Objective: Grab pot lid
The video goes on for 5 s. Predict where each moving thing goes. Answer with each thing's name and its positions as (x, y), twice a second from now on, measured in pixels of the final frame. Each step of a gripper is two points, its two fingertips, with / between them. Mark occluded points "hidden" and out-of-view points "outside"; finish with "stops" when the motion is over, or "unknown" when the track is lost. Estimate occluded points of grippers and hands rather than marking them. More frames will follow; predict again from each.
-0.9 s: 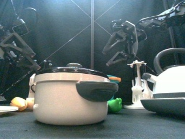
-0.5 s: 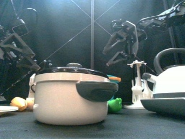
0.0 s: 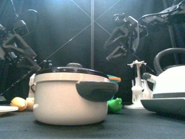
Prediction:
dark transparent pot lid: (73, 72) (73, 72) (73, 72) (73, 72) (73, 72) (73, 72) (73, 72) (73, 72) (73, 72) (79, 76) (82, 69)
beige pot with gray handles: (72, 98) (72, 98) (72, 98) (72, 98) (72, 98) (72, 98) (72, 98) (72, 98) (73, 98) (79, 98) (79, 99)
left gripper: (36, 56)/(40, 69) (43, 45)/(47, 59) (46, 44)/(50, 58) (43, 42)/(49, 57) (57, 53)/(60, 52) (64, 59)/(70, 59) (71, 64)/(79, 65) (76, 67)/(84, 68) (79, 68)/(85, 69) (84, 72)/(88, 72) (86, 62)/(90, 62)
right gripper: (105, 47)/(107, 59) (107, 47)/(108, 57) (107, 55)/(108, 64) (107, 55)/(108, 64) (106, 55)/(108, 64) (108, 57)/(110, 67) (110, 59)/(112, 69) (112, 61)/(113, 71) (112, 62)/(114, 72) stops

